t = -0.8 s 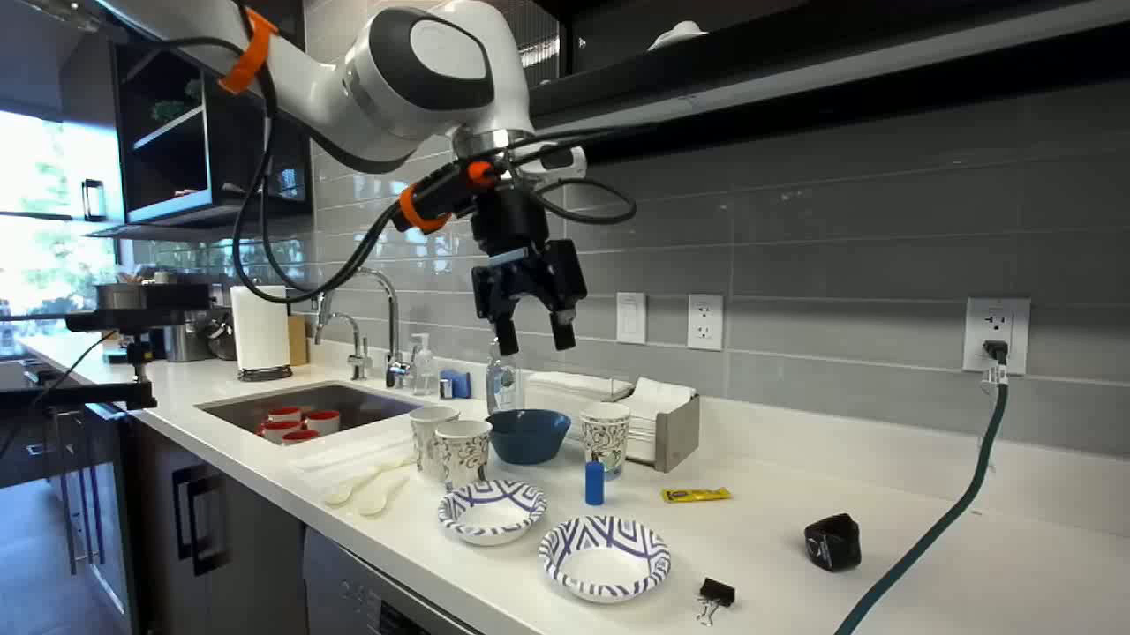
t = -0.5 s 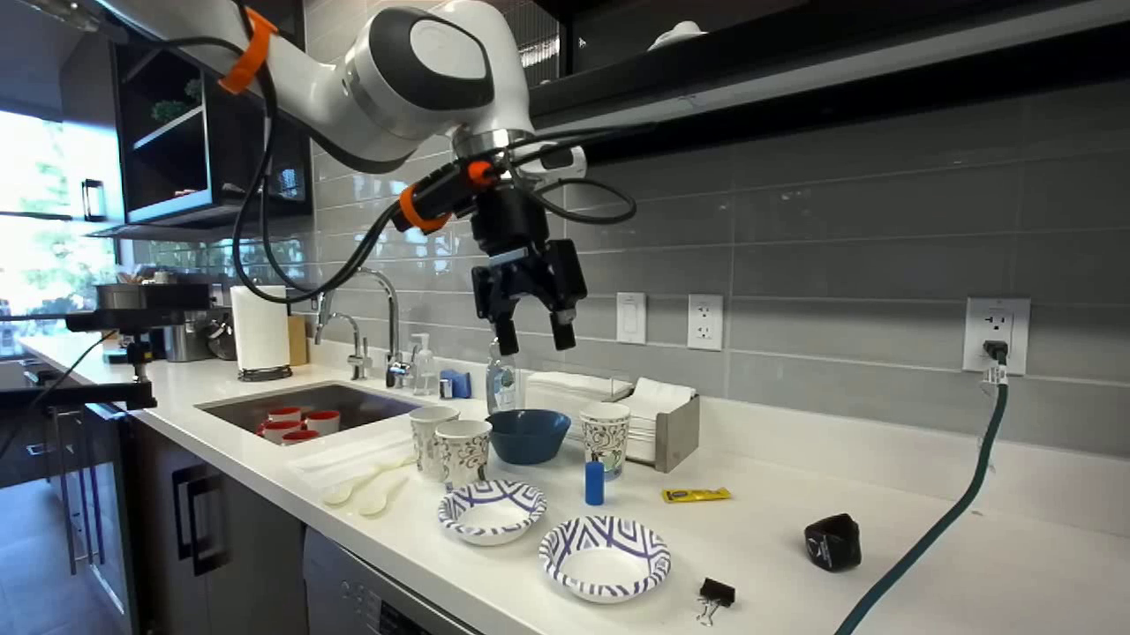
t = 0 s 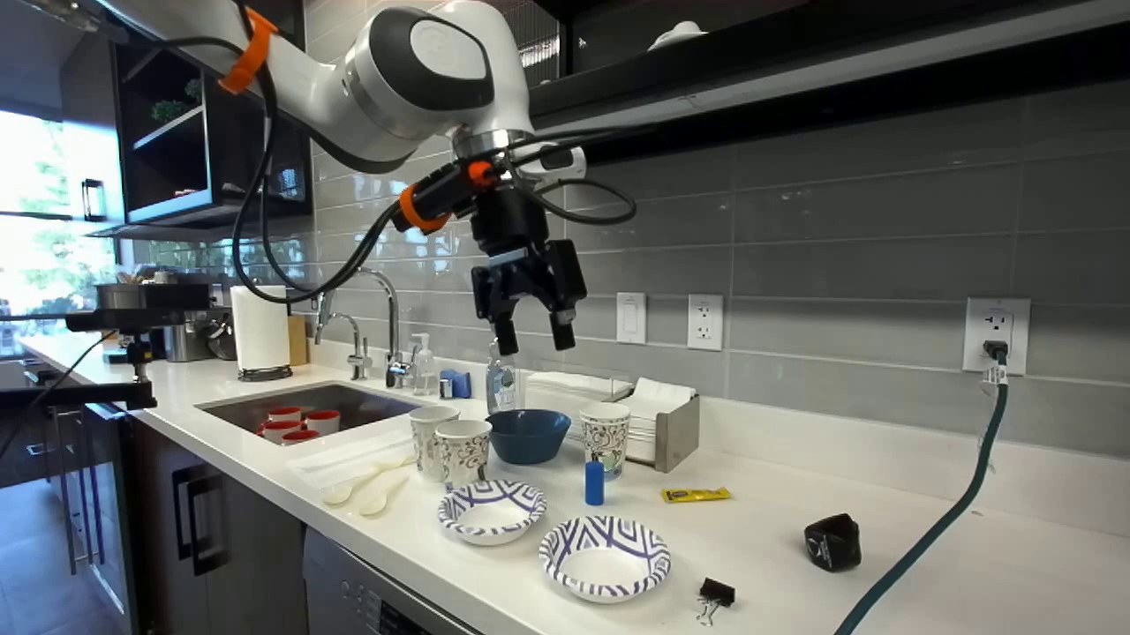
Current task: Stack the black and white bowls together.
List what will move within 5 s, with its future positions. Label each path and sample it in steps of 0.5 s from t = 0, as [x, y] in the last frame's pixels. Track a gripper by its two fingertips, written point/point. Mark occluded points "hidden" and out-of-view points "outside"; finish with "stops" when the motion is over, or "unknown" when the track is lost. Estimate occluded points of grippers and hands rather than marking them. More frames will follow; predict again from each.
gripper: [567, 348]/[515, 354] [536, 348]/[486, 357] [533, 317]/[484, 334] [533, 318]/[484, 335] [526, 333]/[477, 347] [490, 421]/[448, 413] [491, 468]/[457, 448] [488, 476]/[456, 454] [473, 514]/[459, 478] [490, 540]/[483, 496] [495, 553]/[491, 509]

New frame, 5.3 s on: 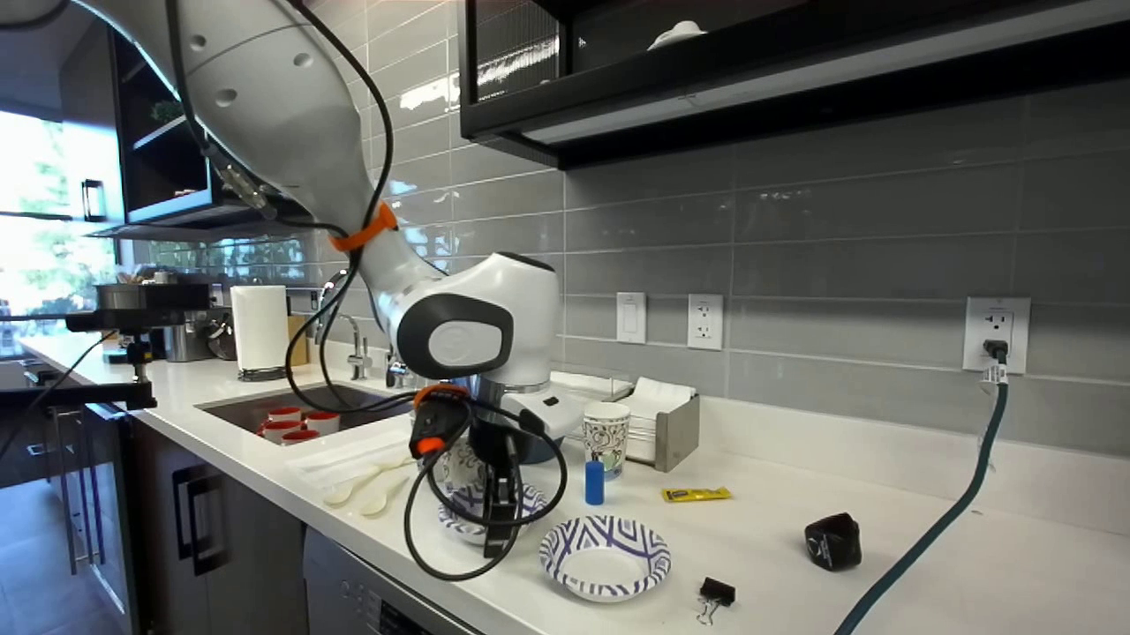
patterned paper bowl: [493, 512] [493, 515] [494, 503] [520, 485] [549, 468] [573, 456] [584, 491] [597, 522] [603, 533] [605, 541] [607, 548]
gripper: [493, 556]/[490, 527] [495, 544]/[494, 536] [504, 523]/[503, 519] [517, 482]/[517, 479] [558, 452]/[558, 449] [574, 466]/[574, 463] [586, 506]/[586, 502] [592, 546]/[592, 542] [604, 547]/[604, 543] [608, 567]/[608, 539] [628, 558]/[620, 499]

